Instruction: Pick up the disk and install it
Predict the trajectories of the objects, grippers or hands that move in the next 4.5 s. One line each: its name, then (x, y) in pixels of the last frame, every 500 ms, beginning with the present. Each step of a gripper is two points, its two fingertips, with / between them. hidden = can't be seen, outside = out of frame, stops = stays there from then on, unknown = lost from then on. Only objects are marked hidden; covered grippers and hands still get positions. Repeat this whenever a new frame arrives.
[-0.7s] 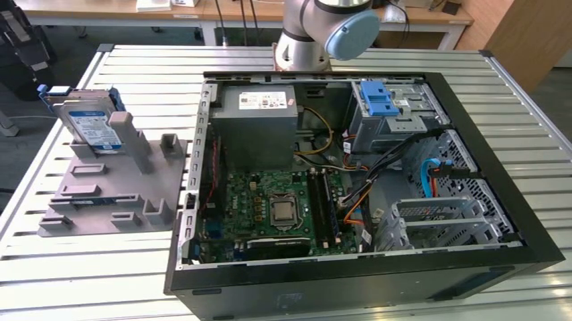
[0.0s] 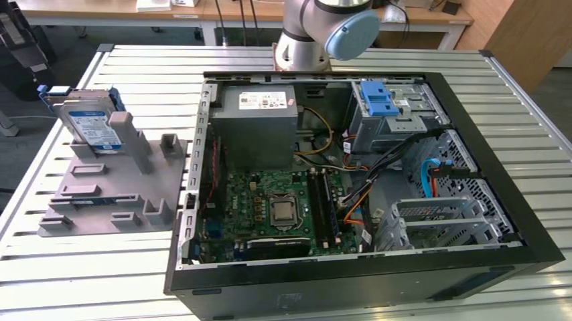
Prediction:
black robot gripper: (43, 82)/(54, 62) (43, 82)/(54, 62) (43, 82)/(54, 62) (43, 82)/(54, 62) (43, 82)/(54, 64) (42, 82)/(55, 65) (41, 82)/(55, 69) (40, 82)/(55, 72) (39, 82)/(55, 75) (38, 82)/(55, 78)

